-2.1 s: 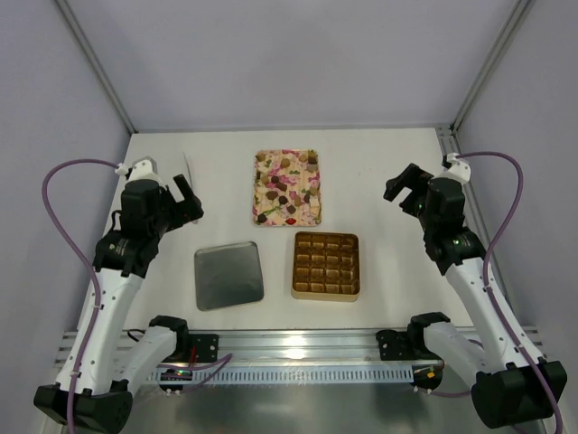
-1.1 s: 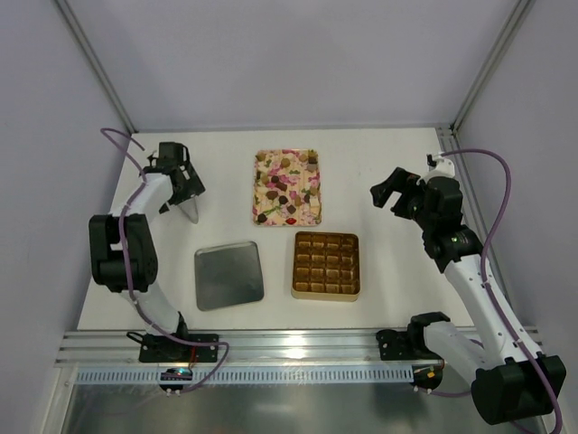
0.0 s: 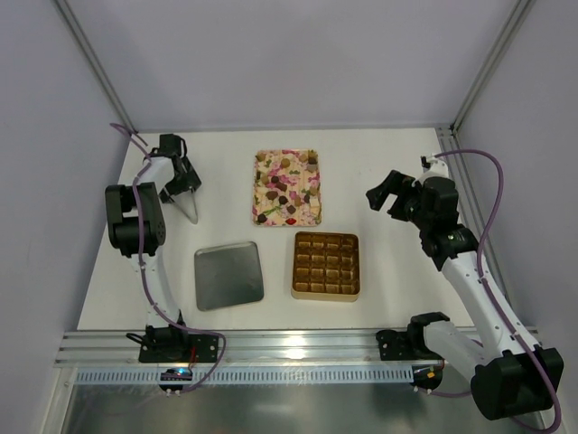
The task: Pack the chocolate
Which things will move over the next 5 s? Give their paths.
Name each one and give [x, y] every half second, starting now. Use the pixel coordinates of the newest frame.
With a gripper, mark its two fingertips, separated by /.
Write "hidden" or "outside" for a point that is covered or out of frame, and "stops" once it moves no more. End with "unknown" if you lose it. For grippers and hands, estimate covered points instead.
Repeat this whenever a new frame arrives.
metal tongs: [183, 193] [183, 196] [179, 177] [193, 180] [217, 188] [235, 199] [244, 208] [252, 211] [259, 202] [262, 198] [262, 197]
robot's left gripper: [172, 202]/[194, 191] [177, 201]/[189, 195] [173, 187]/[186, 181] [185, 187]/[198, 182] [213, 192]/[226, 190] [231, 204]/[245, 204] [236, 213]/[250, 214] [246, 220]/[258, 221] [253, 210]/[265, 212] [257, 205]/[268, 207] [258, 206]/[267, 208]
robot's right gripper: [369, 193]/[397, 201] [368, 194]/[395, 201] [366, 195]/[394, 202] [365, 196]/[392, 203] [362, 198]/[389, 205] [363, 205]/[390, 211] [356, 227]/[383, 231] [359, 230]/[387, 234] stops

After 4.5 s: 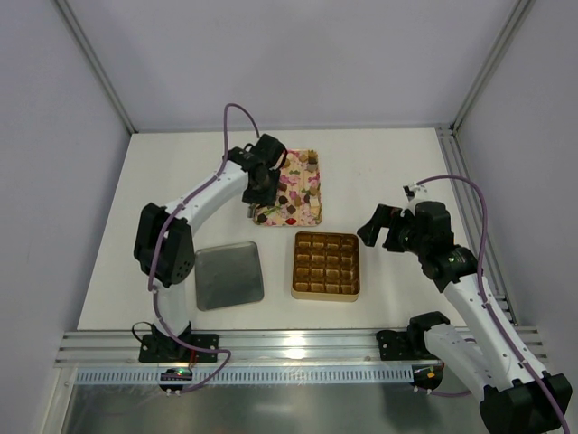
metal tongs: [262, 198] [262, 197] [263, 196] [266, 200] [292, 220] [316, 243] [327, 250] [331, 252] [334, 251] [315, 221] [300, 207]
robot's left gripper: [257, 205]/[268, 207] [258, 206]/[267, 208] [260, 201]/[267, 202] [262, 200]/[269, 202] [292, 224]/[299, 227] [314, 245]/[321, 249] [324, 253]/[332, 256] [328, 255]/[336, 259] [329, 251]/[340, 257] [312, 223]/[322, 226] [270, 191]/[280, 192]
robot's right gripper: [359, 231]/[387, 235] [359, 233]/[387, 236] [360, 233]/[388, 236] [360, 233]/[388, 237] [362, 232]/[390, 237] [371, 230]/[401, 237] [374, 231]/[404, 239] [374, 232]/[404, 240] [374, 232]/[404, 240] [373, 233]/[403, 240] [369, 233]/[399, 239]

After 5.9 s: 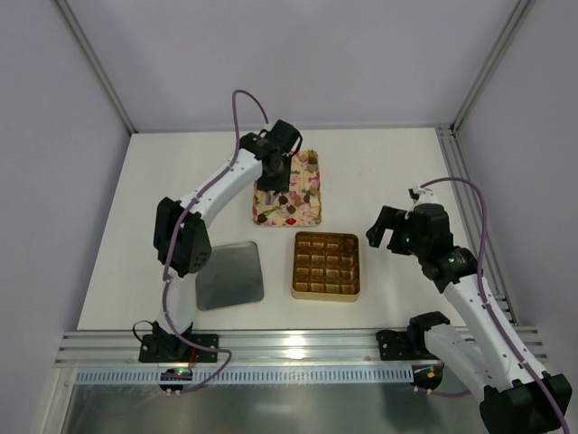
metal tongs: [275, 185] [275, 188] [276, 191] [277, 186] [277, 186] [275, 184] [270, 182] [293, 218] [313, 240] [316, 246] [318, 248]
robot's left gripper: [270, 192]/[282, 193] [269, 196]/[281, 196] [271, 198]/[282, 199] [275, 192]/[285, 193] [274, 194]/[282, 195] [275, 190]/[281, 191] [272, 188]/[278, 188] [293, 216]/[299, 218] [312, 241]/[318, 243] [315, 248]/[321, 251] [314, 250]/[323, 254]

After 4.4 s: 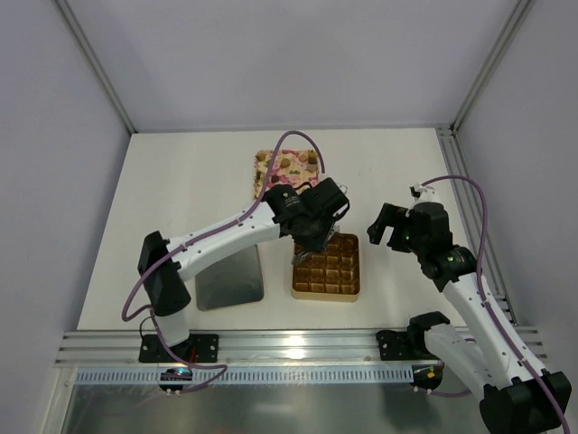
metal tongs: [316, 246] [318, 249] [320, 245] [289, 193] [289, 193] [289, 197] [289, 201] [289, 197] [291, 201] [297, 224] [301, 233]
robot's left gripper: [314, 248]/[321, 250] [314, 250]/[323, 254] [315, 244]/[325, 248] [284, 193]/[295, 195] [284, 200]/[295, 202] [284, 204]/[294, 206] [285, 210]/[292, 211] [288, 200]/[294, 201] [285, 201]/[291, 202] [296, 225]/[302, 227] [302, 245]/[309, 247]

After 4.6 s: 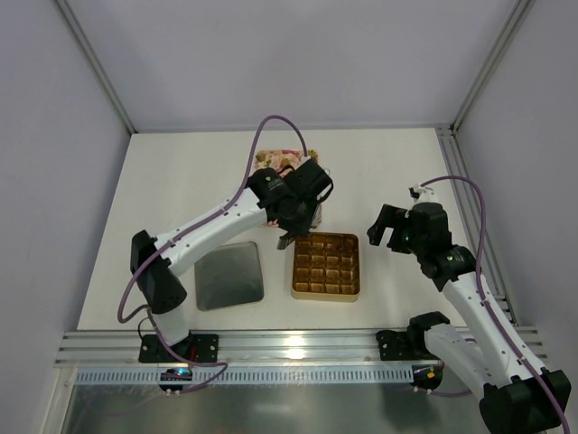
metal tongs: [299, 229] [302, 235] [305, 241] [296, 225] [285, 205] [283, 203] [283, 206] [283, 207] [284, 201] [280, 205] [286, 229]
robot's left gripper: [298, 231]/[304, 234] [302, 244]/[310, 247] [301, 244]/[311, 248] [287, 214]/[297, 217] [275, 207]/[288, 211] [276, 210]/[288, 214] [276, 214]/[287, 218] [277, 216]/[284, 219] [280, 207]/[287, 209] [278, 206]/[285, 208] [283, 231]/[290, 233]

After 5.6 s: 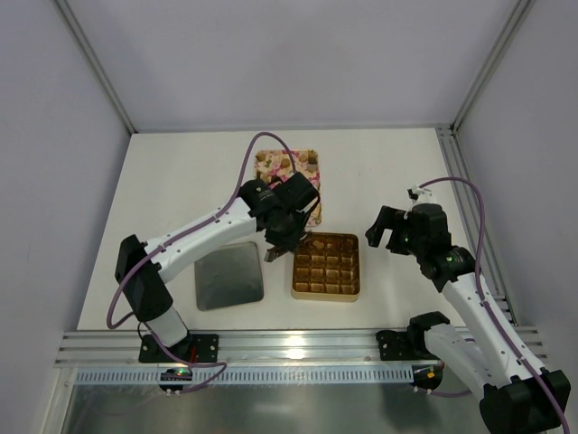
metal tongs: [288, 247] [289, 247] [288, 221] [281, 201] [275, 199] [274, 200] [274, 200] [274, 199] [279, 205] [299, 231] [318, 253]
robot's left gripper: [285, 248]/[293, 251] [284, 247]/[295, 251] [286, 220]/[299, 223] [272, 202]/[284, 205] [269, 204]/[280, 206] [269, 205]/[278, 208] [270, 205]/[278, 207] [271, 203]/[279, 205] [277, 206]/[284, 208] [296, 232]/[304, 235] [317, 256]/[324, 260]

